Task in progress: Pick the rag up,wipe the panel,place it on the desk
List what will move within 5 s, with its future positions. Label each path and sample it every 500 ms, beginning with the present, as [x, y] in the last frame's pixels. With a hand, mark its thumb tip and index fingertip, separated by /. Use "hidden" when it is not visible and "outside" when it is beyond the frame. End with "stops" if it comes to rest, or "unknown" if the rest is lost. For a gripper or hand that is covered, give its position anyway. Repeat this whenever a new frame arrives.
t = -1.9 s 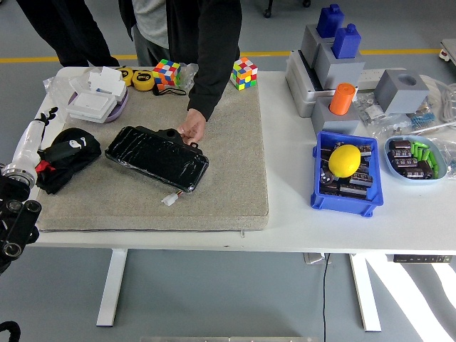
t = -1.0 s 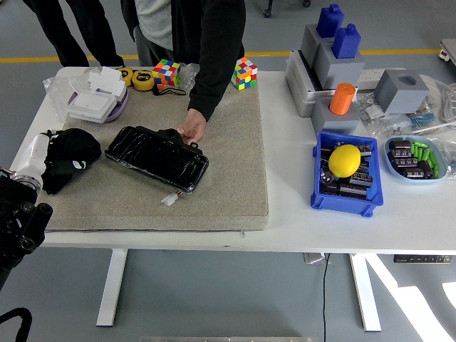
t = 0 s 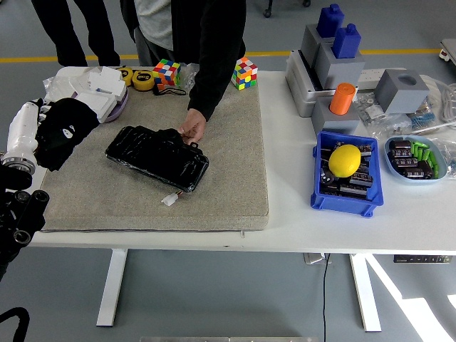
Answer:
black rag with red tag: [64, 133] [106, 130] [106, 139] [105, 138] [128, 141] [162, 157] [185, 169] [173, 160] [135, 142] [108, 138] [124, 140]
left robot hand: [79, 127]/[56, 106] [122, 125]/[102, 100] [122, 134]/[103, 113] [121, 133]/[102, 111] [145, 137]/[127, 113] [178, 155]/[165, 129] [204, 169]/[194, 141] [189, 158]/[177, 131] [151, 138]/[134, 114] [123, 132]/[102, 112] [139, 136]/[120, 113]

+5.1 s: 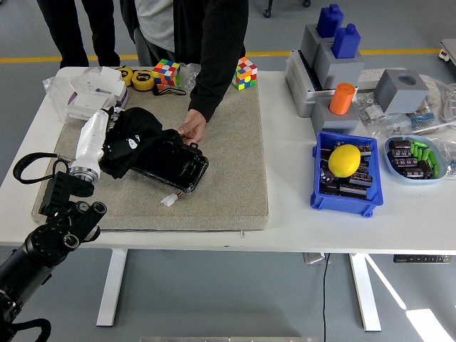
black rag with red tag: [129, 141] [167, 158] [191, 171] [167, 155] [125, 141] [115, 140] [142, 147] [179, 162] [182, 164] [150, 148] [108, 141]
left robot hand: [144, 137]/[125, 113] [183, 157]/[169, 129] [208, 171]/[198, 142] [183, 153]/[169, 126] [141, 137]/[122, 114] [130, 134]/[110, 113] [158, 143]/[141, 118] [196, 161]/[183, 133] [199, 163]/[188, 135] [165, 145]/[149, 120] [122, 135]/[101, 115]

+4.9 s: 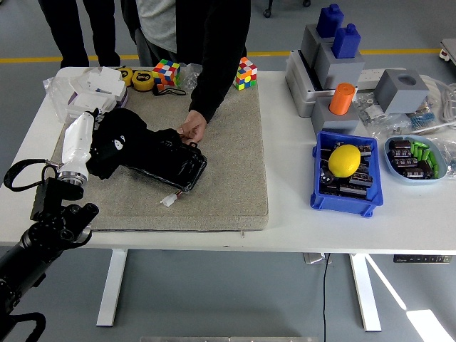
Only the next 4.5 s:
black rag with red tag: [114, 141] [83, 141] [69, 155] [70, 159] stops
left robot hand: [129, 135]/[108, 114] [96, 133]/[71, 118] [84, 143]/[56, 127] [91, 133]/[49, 112] [64, 116]/[39, 106] [35, 111]/[27, 111] [24, 110]/[18, 110] [17, 102]/[11, 103] [17, 96]/[11, 97] [17, 96]/[11, 97]

